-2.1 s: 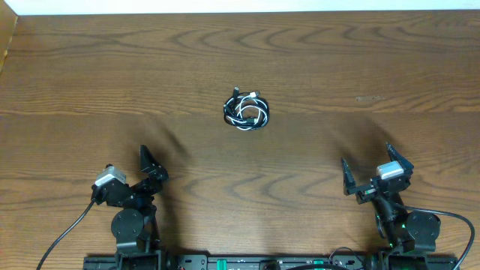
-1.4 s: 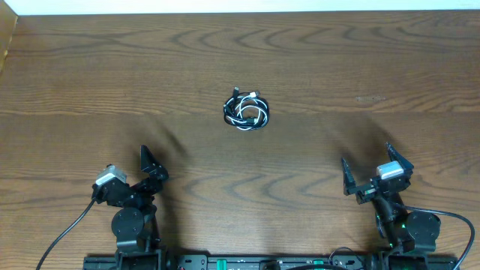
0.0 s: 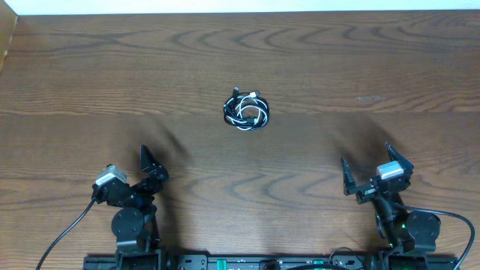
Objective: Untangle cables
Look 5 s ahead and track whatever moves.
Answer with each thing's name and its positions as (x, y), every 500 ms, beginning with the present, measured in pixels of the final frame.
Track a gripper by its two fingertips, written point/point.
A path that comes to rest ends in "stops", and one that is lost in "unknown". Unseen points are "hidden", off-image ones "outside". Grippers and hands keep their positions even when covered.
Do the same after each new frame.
robot's left gripper: (113, 165)/(145, 148) (120, 162)/(154, 148) (128, 154)/(164, 145) (133, 125)/(172, 121) (157, 91)/(197, 91) (186, 88)/(219, 86) (217, 111)/(230, 108) (225, 112)/(236, 107) (232, 110)/(241, 105) (234, 119)/(243, 114) (235, 121)/(241, 118)
robot's right gripper: (342, 159)/(383, 145) (342, 159)/(382, 145) (341, 158)/(381, 143) (342, 139)/(382, 123) (346, 104)/(384, 91) (331, 88)/(360, 80) (313, 93)/(335, 91) (308, 94)/(328, 93) stops

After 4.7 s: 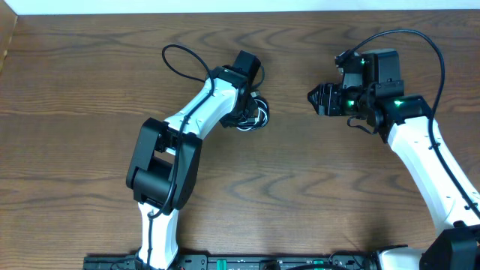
black cable: (245, 110) (249, 113) (256, 117) (256, 119) (255, 118) (256, 118) (257, 117) (269, 99) (276, 92) (276, 95) (278, 110)
white cable: (247, 111) (251, 114) (256, 120) (256, 124) (255, 124) (255, 124) (256, 124) (267, 110) (274, 106) (276, 111) (282, 123)
robot's left gripper: (235, 119)/(242, 115) (238, 120)/(240, 119) (242, 118)/(243, 117) (257, 99)/(258, 98) (265, 93)/(266, 93) (264, 94)/(265, 94) (275, 92)/(276, 92) (283, 61)/(284, 61) (281, 50)/(282, 50) (281, 40)/(283, 41) (259, 66)/(260, 66)
robot's right gripper: (309, 96)/(329, 96) (308, 96)/(330, 96) (309, 95)/(330, 95) (303, 92)/(322, 92) (302, 91)/(322, 91) (306, 92)/(327, 92) (306, 98)/(328, 99) (299, 101)/(321, 101) (295, 102)/(316, 102) (295, 100)/(316, 100) (298, 103)/(319, 105)

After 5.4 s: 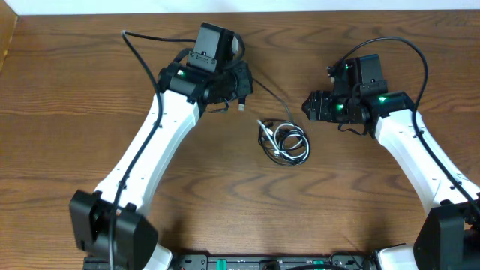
black cable: (279, 133) (273, 135) (271, 143) (270, 146) (270, 146) (270, 145) (270, 144) (271, 143) (274, 133) (276, 119) (277, 111)
white cable: (287, 141) (279, 141) (279, 141) (279, 141) (279, 141) (279, 141) (279, 141) (279, 140) (279, 131) (279, 116) (280, 105)
robot's left gripper: (246, 83)/(248, 83) (232, 97)/(233, 97) (222, 89)/(237, 89) (276, 111)/(287, 114) (298, 147)/(304, 149) (299, 152)/(306, 154) (297, 148)/(304, 150) (300, 150)/(301, 151) (297, 119)/(298, 119) (297, 113)/(298, 113) (282, 90)/(282, 90)
robot's right gripper: (303, 107)/(325, 109) (306, 107)/(329, 109) (308, 108)/(332, 111) (335, 102)/(360, 109) (338, 104)/(362, 111) (338, 104)/(362, 112) (338, 104)/(362, 112) (337, 104)/(362, 112) (329, 99)/(353, 104) (314, 97)/(334, 100) (310, 93)/(327, 94)

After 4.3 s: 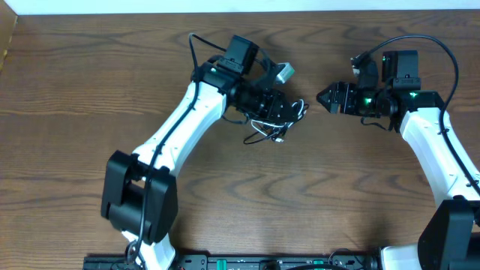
black cable: (276, 122) (277, 114) (277, 106) (275, 107) (274, 110) (272, 111) (273, 112) (273, 113) (269, 113) stops
white cable: (278, 120) (279, 109) (281, 98) (275, 99) (273, 102) (271, 105) (271, 106) (271, 108) (266, 107) stops
robot's left gripper: (297, 118)/(298, 118) (288, 96)/(288, 96) (281, 90)/(282, 90) (284, 92)/(284, 92) (284, 92)/(284, 92) (283, 91)/(283, 91) (282, 91)/(283, 91) (280, 90)/(281, 89) (277, 88)/(277, 88) (277, 89)/(277, 88) (281, 91)/(282, 91)
robot's right gripper: (318, 97)/(339, 100) (311, 96)/(330, 98) (305, 89)/(318, 90) (286, 93)/(295, 95) (285, 90)/(292, 93) (284, 93)/(285, 94) (279, 94)/(290, 94) (284, 90)/(292, 91) (278, 93)/(286, 99) (281, 92)/(288, 98) (279, 87)/(284, 92)

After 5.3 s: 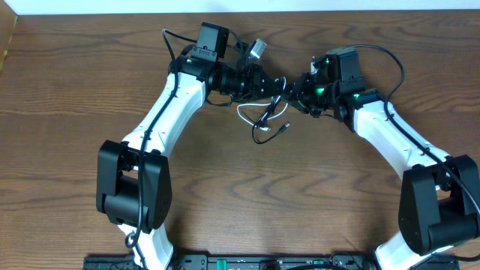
black cable: (270, 113) (271, 114) (268, 109) (271, 100) (294, 95) (293, 98) (280, 102) (275, 104) (274, 105) stops
white cable: (267, 106) (267, 106) (262, 103) (261, 101) (274, 97) (282, 97) (276, 102) (270, 103) (269, 103) stops
robot's left gripper: (281, 91)/(282, 91) (281, 91)/(282, 91) (278, 92)/(279, 91) (266, 94)/(267, 94) stops
robot's right gripper: (279, 92)/(282, 96) (280, 93)/(280, 93) (280, 92)/(280, 92) (302, 80)/(302, 80) (363, 79)/(363, 79) (396, 92)/(396, 92) (416, 101)/(417, 103) (365, 84)/(376, 91) (302, 91)/(313, 95) (271, 96)/(280, 97) (265, 91)/(273, 91)

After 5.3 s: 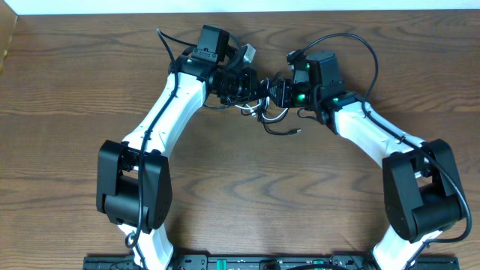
black cable: (270, 106) (269, 105) (271, 104) (275, 98) (284, 90) (300, 94) (302, 100) (293, 100) (284, 99) (282, 104) (281, 110)
white cable: (265, 103) (260, 103) (261, 102) (264, 103) (265, 105) (271, 105) (271, 104) (269, 95) (268, 86) (268, 94) (263, 102)
robot's left gripper: (266, 94)/(267, 94) (266, 94)/(267, 94) (266, 94)/(267, 94) (266, 94)/(267, 94) (266, 94)/(267, 94) (267, 95)/(268, 94) (265, 98)/(266, 98) (273, 90)/(274, 90) (273, 72)/(274, 72) (272, 78)/(273, 78) (270, 85)/(271, 85)
robot's right gripper: (265, 89)/(272, 90) (262, 94)/(265, 94) (265, 93)/(265, 93) (283, 84)/(283, 84) (312, 72)/(312, 72) (357, 73)/(357, 73) (389, 95)/(389, 95) (392, 110)/(392, 110) (375, 98)/(392, 107) (311, 82)/(331, 73) (289, 92)/(306, 83)

